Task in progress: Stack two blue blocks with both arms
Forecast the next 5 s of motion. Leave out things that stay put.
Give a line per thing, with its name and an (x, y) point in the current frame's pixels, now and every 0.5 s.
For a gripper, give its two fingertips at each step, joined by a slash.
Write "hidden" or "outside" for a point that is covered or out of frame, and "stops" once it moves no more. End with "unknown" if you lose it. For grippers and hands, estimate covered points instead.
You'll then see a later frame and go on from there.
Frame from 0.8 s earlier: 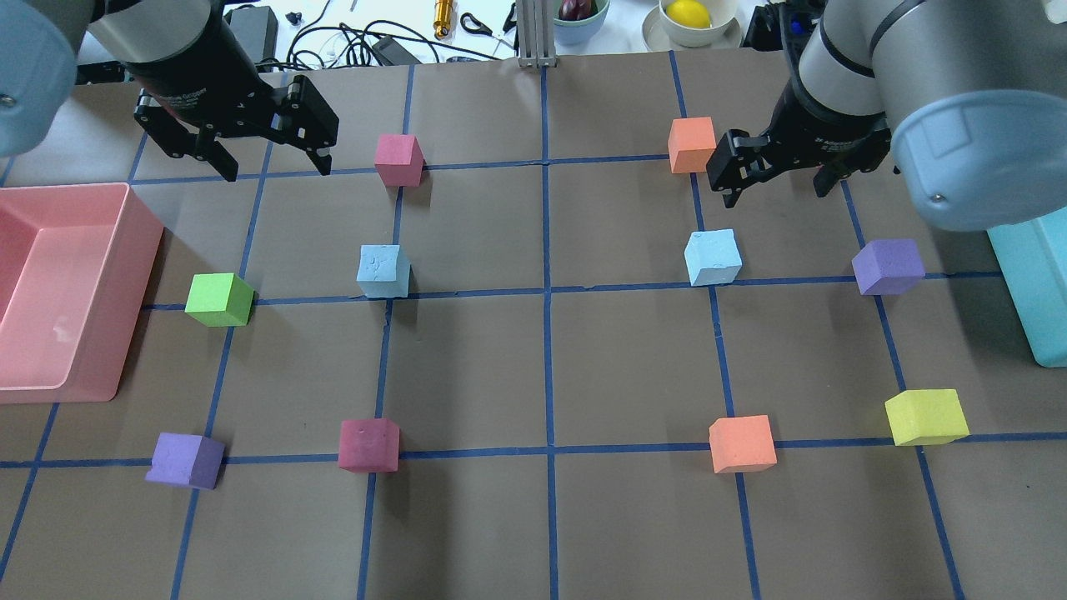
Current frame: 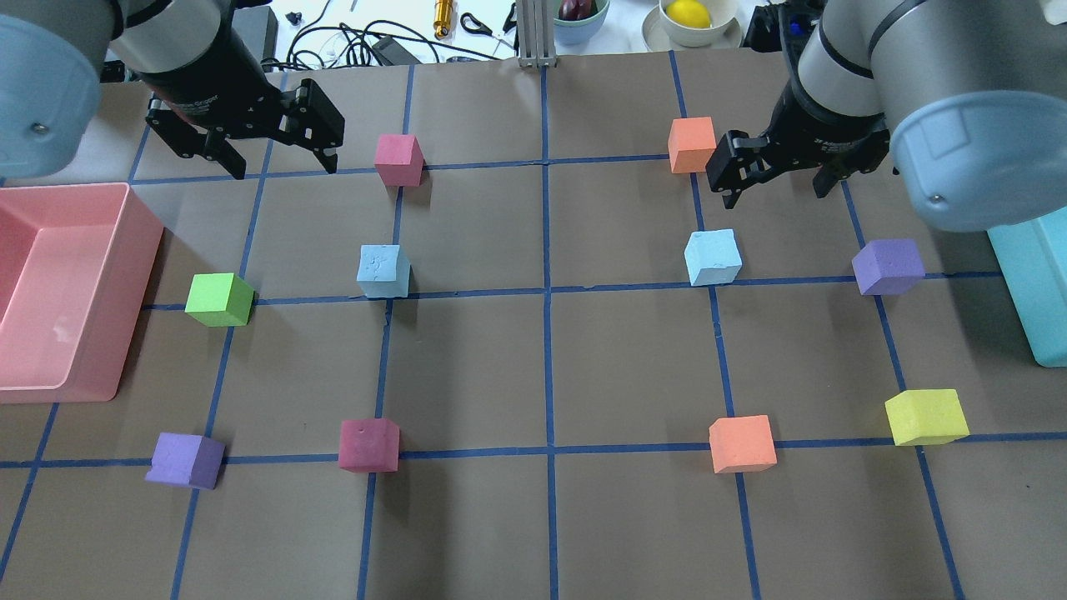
light blue block: (383, 270) (383, 270) (383, 270) (383, 270) (383, 270) (383, 270) (383, 270) (381, 258) (390, 265) (405, 281) (420, 298)
light blue block: (712, 257) (712, 257) (712, 257) (712, 257) (712, 257) (706, 258) (694, 260) (592, 367) (552, 413) (550, 419) (547, 426)
robot's left gripper: (248, 172)/(331, 166) (268, 180)/(346, 172) (303, 189)/(372, 182) (334, 217)/(395, 212) (351, 244)/(407, 239) (358, 265)/(413, 260) (364, 266)/(409, 262) (368, 256)/(400, 253) (363, 245)/(396, 243) (370, 253)/(406, 250) (420, 310)/(459, 306)
robot's right gripper: (730, 200)/(814, 191) (727, 211)/(809, 201) (723, 208)/(806, 198) (700, 242)/(768, 234) (682, 249)/(739, 241) (691, 259)/(733, 253) (651, 265)/(686, 261) (545, 360)/(583, 357) (533, 439)/(572, 433) (522, 378)/(592, 370) (598, 219)/(690, 217)

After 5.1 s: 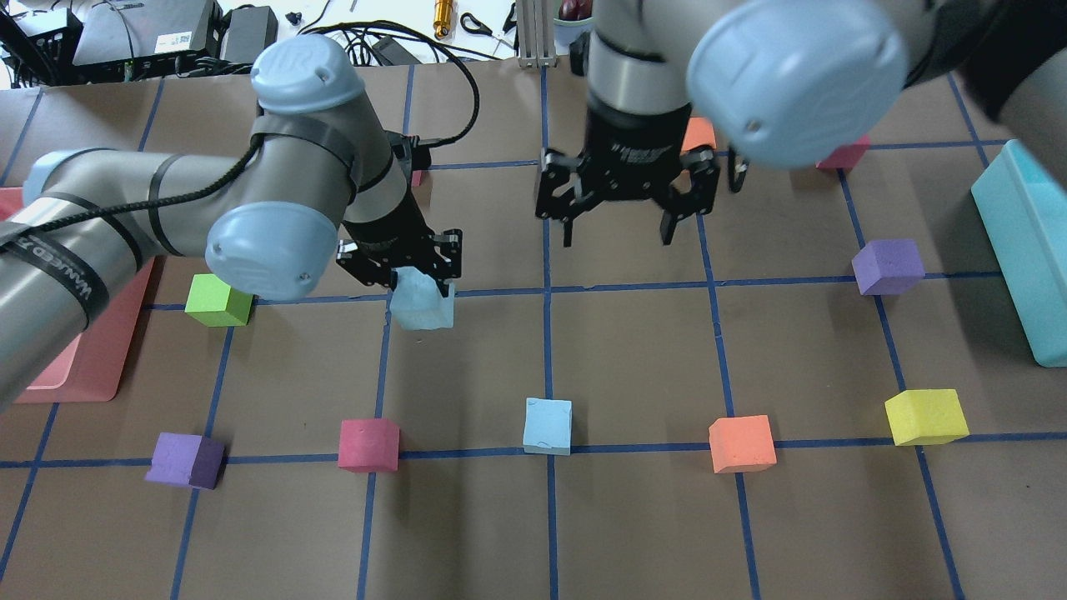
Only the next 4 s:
light blue block: (422, 300) (519, 384) (538, 401) (544, 407) stops
robot's left gripper: (430, 321)/(469, 317) (514, 388)/(555, 385) (533, 406)/(573, 403) (531, 400)/(571, 398) (530, 399)/(570, 397) (527, 406)/(568, 404) (517, 384)/(587, 380) (441, 280)/(517, 274) (259, 189)/(341, 180)
robot's right gripper: (617, 208)/(710, 205) (699, 185)/(782, 169) stops

